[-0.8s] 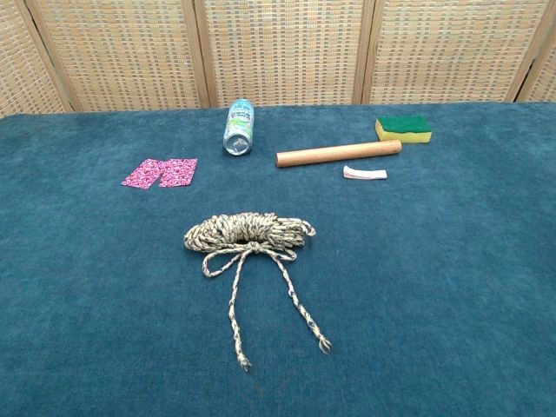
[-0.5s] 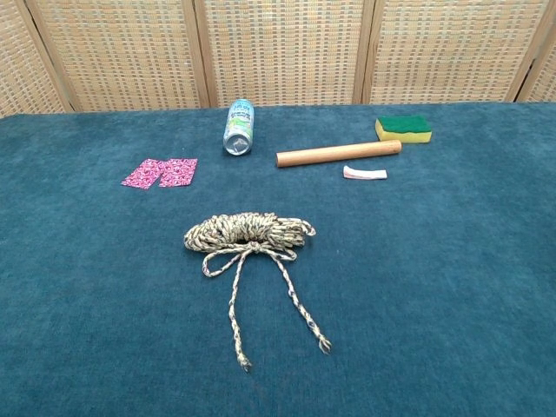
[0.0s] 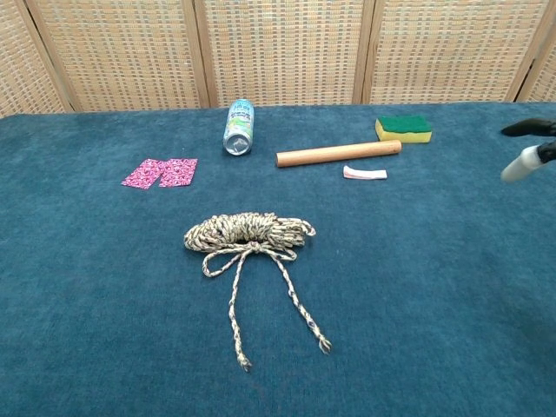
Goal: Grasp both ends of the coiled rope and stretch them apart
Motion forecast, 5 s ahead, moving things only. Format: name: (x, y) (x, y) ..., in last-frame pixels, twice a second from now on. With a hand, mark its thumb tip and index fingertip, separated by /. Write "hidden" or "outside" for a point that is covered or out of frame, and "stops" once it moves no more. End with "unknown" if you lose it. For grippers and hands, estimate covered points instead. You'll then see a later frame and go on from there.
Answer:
left robot hand: outside outside outside outside outside outside outside (0, 248)/(30, 170) (112, 295)/(162, 237) (188, 320)/(233, 285) (220, 331)/(250, 312)
right robot hand: (554, 217)/(505, 177) (407, 306)/(345, 270) (340, 337)/(297, 312) (336, 343)/(306, 325) (329, 347)/(310, 335) (326, 347)/(317, 340) (334, 328)/(329, 322) (356, 296)/(351, 290) (357, 279)/(352, 274) stops

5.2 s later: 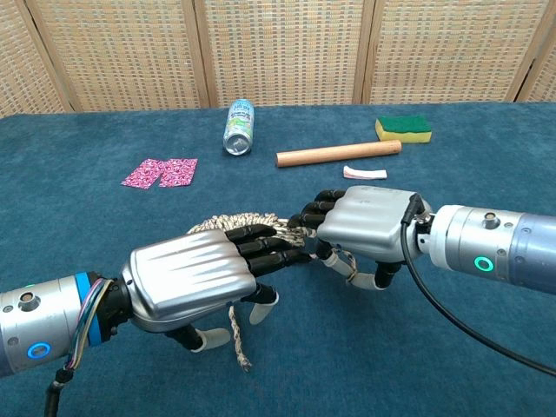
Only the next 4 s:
coiled speckled rope: (253, 241) (253, 241) (252, 242) (252, 242) (248, 240) (234, 236) (219, 234) (220, 234) (217, 241)
left robot hand: (227, 335)/(253, 321) (235, 342)/(259, 331) (234, 344)/(247, 336) (233, 342)/(241, 338) (187, 306)/(195, 300) (93, 251)/(101, 244) (31, 227)/(38, 221) (25, 227)/(31, 221) (9, 203)/(26, 145)
right robot hand: (354, 279)/(348, 273) (354, 282)/(349, 276) (351, 285)/(347, 279) (353, 287)/(347, 281) (359, 276)/(354, 270) (390, 250)/(385, 244) (436, 229)/(431, 223) (459, 216)/(454, 210) (486, 190)/(449, 127)

